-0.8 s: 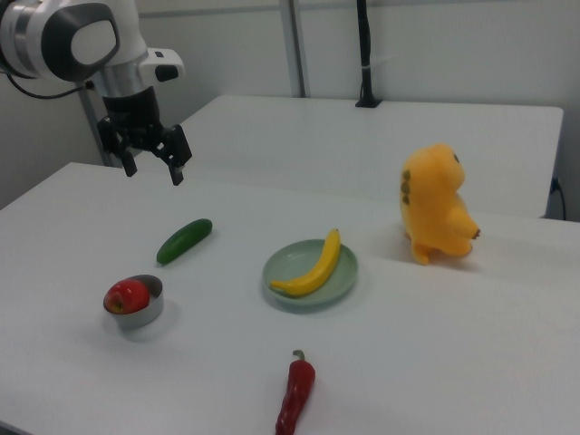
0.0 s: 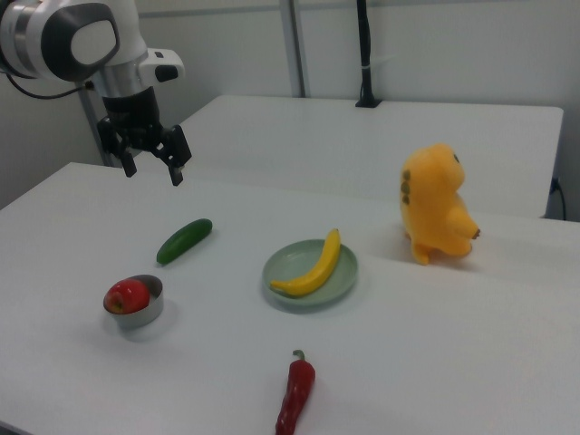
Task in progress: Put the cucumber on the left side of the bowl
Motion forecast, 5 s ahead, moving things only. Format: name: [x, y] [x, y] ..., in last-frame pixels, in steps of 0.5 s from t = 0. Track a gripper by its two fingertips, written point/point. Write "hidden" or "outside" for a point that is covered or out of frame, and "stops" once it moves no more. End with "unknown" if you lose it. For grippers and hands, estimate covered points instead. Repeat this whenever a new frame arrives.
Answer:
green cucumber: [184, 241] [184, 241] [184, 241] [184, 241] [184, 241] [185, 241] [180, 235] [163, 220] [146, 205] [103, 231] [81, 252]
gripper: [178, 183]/[136, 176] [184, 185]/[146, 176] [197, 201]/[166, 190] [205, 232]/[178, 220] [203, 239]/[177, 226] [202, 242]/[175, 230] [194, 243]/[179, 237] [191, 219]/[176, 214] [159, 205]/[144, 201] [111, 232]/[94, 229] [77, 260]/[59, 259]

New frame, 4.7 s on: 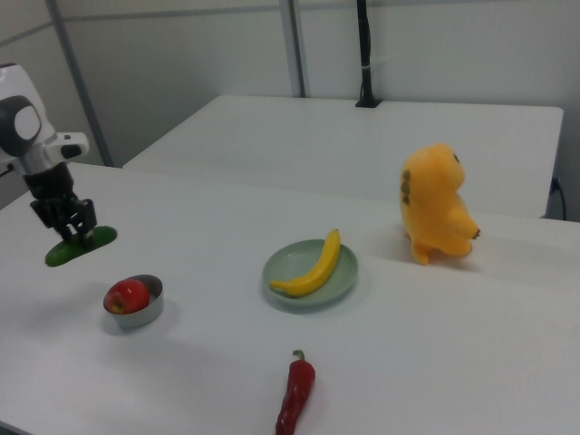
green cucumber: [81, 246] [81, 259] [82, 272] [88, 284] [102, 295] stops
gripper: [91, 246]/[74, 244] [74, 271]/[56, 270] [83, 278]/[64, 276] [102, 278]/[84, 276] [117, 272]/[84, 267] [113, 243]/[81, 238] [110, 193]/[80, 187] [129, 163]/[101, 147] [158, 174]/[129, 156] [171, 171]/[134, 157] [158, 173]/[116, 163]

